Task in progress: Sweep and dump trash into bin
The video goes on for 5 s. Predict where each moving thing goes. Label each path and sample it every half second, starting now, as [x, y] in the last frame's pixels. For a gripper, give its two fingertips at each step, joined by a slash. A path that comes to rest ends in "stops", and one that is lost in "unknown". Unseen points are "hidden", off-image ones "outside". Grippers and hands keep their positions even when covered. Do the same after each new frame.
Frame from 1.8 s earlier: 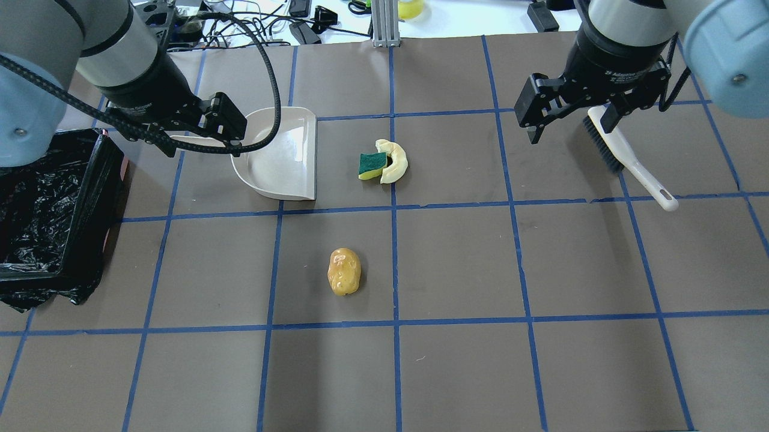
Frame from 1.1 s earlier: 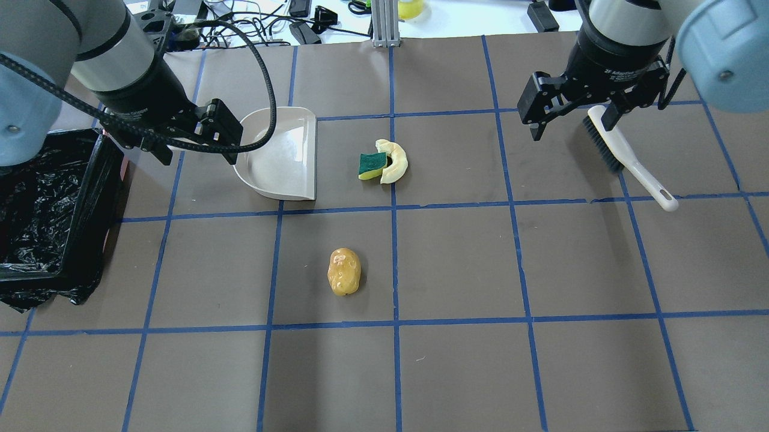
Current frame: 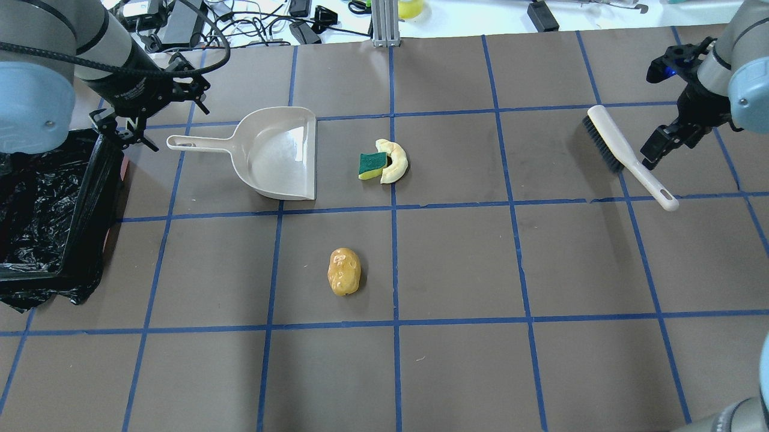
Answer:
white hand brush with black bristles: [626, 154] [626, 154] [626, 154] [626, 154] [622, 147] [614, 141] [539, 142] [470, 158] [440, 165] [413, 165] [387, 165]
green and yellow sponge: [373, 166] [373, 166] [373, 166] [373, 166] [373, 166] [373, 166] [373, 166] [373, 166] [373, 166] [362, 165] [347, 165]
robot's left gripper: [159, 148]/[204, 114] [174, 158]/[205, 119] [180, 160]/[200, 122] [187, 150]/[203, 113] [190, 152]/[205, 117] [194, 157]/[208, 123] [198, 154]/[207, 131] [199, 146]/[204, 133] [192, 146]/[196, 133] [199, 146]/[202, 133] [199, 149]/[202, 136]
robot's right gripper: [648, 165]/[687, 145] [642, 193]/[675, 174] [643, 201]/[672, 184] [651, 200]/[666, 192] [656, 193]/[667, 188] [627, 179]/[640, 175] [548, 184]/[563, 181] [467, 207]/[481, 207] [433, 216]/[447, 217] [426, 219]/[440, 220] [406, 224]/[420, 226]

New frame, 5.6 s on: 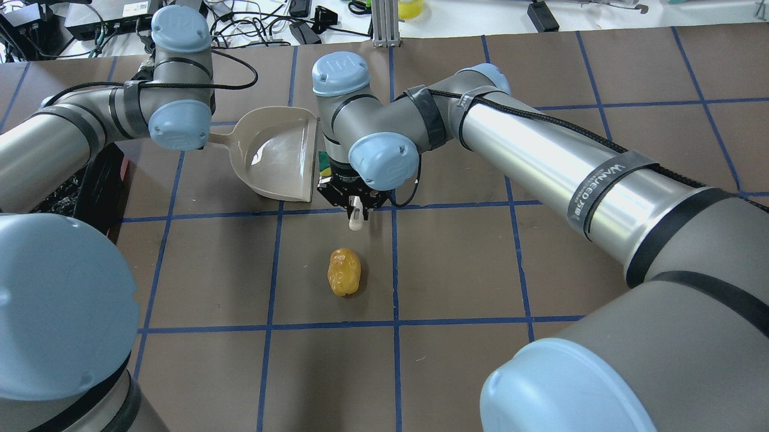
beige dustpan: [264, 151] [264, 151] [264, 151] [264, 151] [266, 151] [269, 159] [270, 172] [258, 189] [246, 206] [246, 226] [250, 236]
white hand brush with black bristles: [353, 164] [337, 161] [321, 157] [306, 154] [344, 140] [381, 150] [410, 179] [415, 223] [420, 266] [410, 296] [405, 303]
green and yellow sponge: [329, 164] [309, 164] [289, 163] [268, 162] [271, 162] [274, 170] [275, 184] [262, 201] [249, 218] [249, 236] [254, 246]
curved pale bread piece: hidden hidden hidden [288, 155] [291, 156] [295, 163] [297, 177] [285, 195] [274, 213] [275, 233] [281, 243]
robot's left gripper: [199, 149]/[201, 136] [199, 148]/[201, 135] [199, 147]/[202, 135] [200, 147]/[203, 134] [201, 147]/[204, 134] [206, 150]/[209, 137] [202, 172]/[205, 160] [178, 187]/[182, 174] [169, 201]/[174, 187] [174, 216]/[179, 202] [179, 230]/[184, 215]
robot's right gripper: [354, 216]/[367, 217] [321, 204]/[334, 205] [296, 198]/[309, 201] [294, 201]/[308, 204] [332, 192]/[346, 194] [391, 203]/[406, 202] [414, 235]/[431, 234] [429, 274]/[446, 273] [430, 314]/[447, 314] [402, 347]/[420, 348] [398, 358]/[415, 359]

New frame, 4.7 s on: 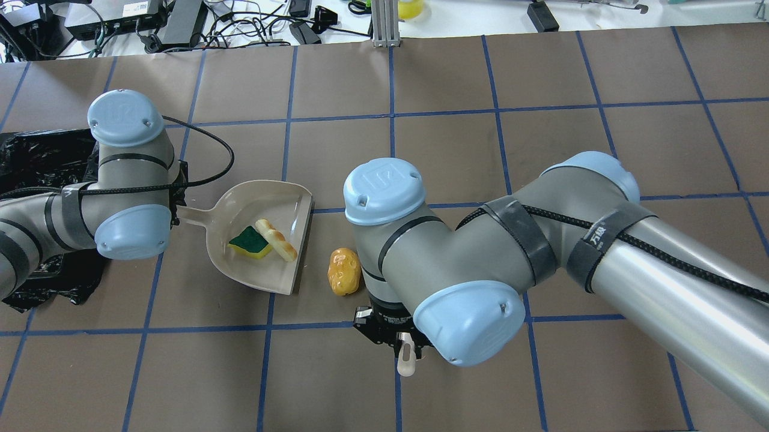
beige dustpan: [248, 233] [252, 238] [253, 239] [254, 239] [254, 239] [254, 239] [254, 239] [254, 239] [256, 239] [266, 231] [258, 207]
white hand brush with black bristles: [405, 305] [405, 303] [393, 309] [370, 304] [338, 289] [306, 273] [279, 260] [284, 259] [310, 262] [362, 239] [464, 189]
green and yellow sponge: [250, 242] [255, 248] [257, 248] hidden hidden hidden hidden hidden hidden [256, 228] [249, 206]
curved pale bread piece: [276, 240] [283, 244] [284, 245] hidden hidden hidden hidden hidden hidden hidden [277, 184]
yellow-brown potato: [345, 271] [345, 271] hidden hidden hidden hidden hidden hidden hidden [295, 236] [291, 208]
robot's left gripper: [176, 224]/[181, 209] [180, 229]/[186, 215] [183, 229]/[188, 214] [183, 228]/[189, 213] [183, 228]/[188, 213] [184, 228]/[189, 214] [184, 229]/[190, 214] [185, 228]/[190, 214] [188, 229]/[193, 215] [197, 225]/[202, 210] [185, 204]/[189, 190]
robot's right gripper: [401, 352]/[418, 353] [393, 360]/[410, 362] [366, 369]/[382, 373] [341, 366]/[356, 371] [321, 350]/[335, 355] [284, 326]/[298, 330] [254, 310]/[269, 313] [264, 311]/[279, 314] [300, 318]/[315, 320] [365, 298]/[382, 297] [468, 250]/[485, 248]

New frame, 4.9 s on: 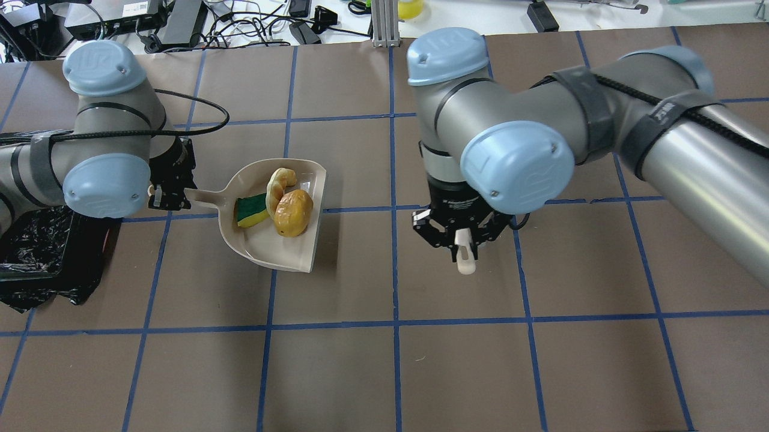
beige dustpan: [261, 211] [230, 184] [183, 168] [74, 176] [25, 190] [14, 178] [12, 168] [11, 157] [10, 145] [9, 133] [9, 121]
white hand brush with black bristles: [452, 196] [530, 152] [580, 130] [619, 145] [624, 150] [627, 155] [628, 159] [627, 163] stops
green and yellow sponge: [251, 210] [222, 185] [176, 172] [62, 178] [2, 187] hidden hidden hidden hidden hidden hidden
curved pale bread piece: [280, 188] [250, 159] [204, 142] [97, 145] [35, 156] [11, 151] [3, 149] [45, 191] hidden hidden hidden
yellow-brown potato: [293, 212] [263, 183] [217, 166] [103, 177] [34, 194] [9, 190] [1, 186] [33, 229] [54, 252] stops
robot's left gripper: [187, 207]/[191, 192] [153, 184]/[157, 169] [75, 168]/[81, 152] outside outside outside outside outside outside outside outside
robot's right gripper: [457, 257]/[474, 255] [547, 196]/[564, 195] [607, 174]/[622, 173] [635, 193]/[649, 191] [637, 195]/[651, 194] [640, 199]/[654, 198] [644, 205]/[658, 204] [644, 207]/[659, 206] [640, 207]/[665, 204] [639, 192]/[679, 188] [668, 139]/[725, 132]

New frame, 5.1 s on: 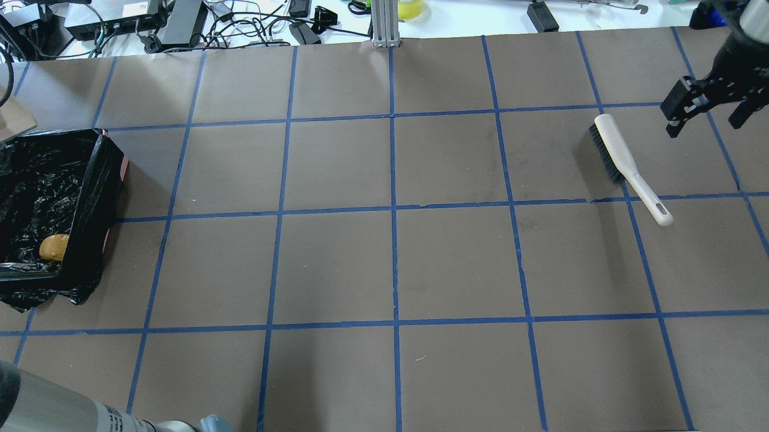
beige dustpan: [10, 119] [8, 113] [7, 111] [6, 109] [7, 105] [8, 105] [7, 111] [9, 115] [17, 109] [43, 102] [90, 113]
robot's left gripper: outside outside outside outside outside outside outside outside outside outside [11, 30]/[32, 22]
robot's right gripper: [672, 133]/[731, 124] [631, 119]/[700, 112] [553, 134]/[625, 129] [544, 146]/[616, 141] [540, 134]/[611, 129] [533, 130]/[604, 126] stops

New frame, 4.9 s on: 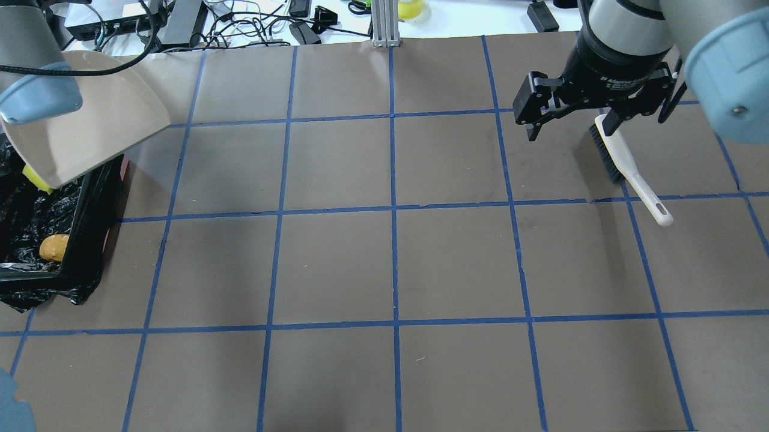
beige dustpan: [79, 112] [170, 124] [236, 133] [261, 143] [263, 146] stops
robot's left gripper: outside/[20, 17] [99, 70]/[113, 57] [172, 111]/[180, 97] [193, 132]/[198, 119] [196, 136]/[199, 123] [196, 144]/[200, 132] [196, 145]/[199, 133] [199, 146]/[202, 133] [200, 146]/[202, 134] stops

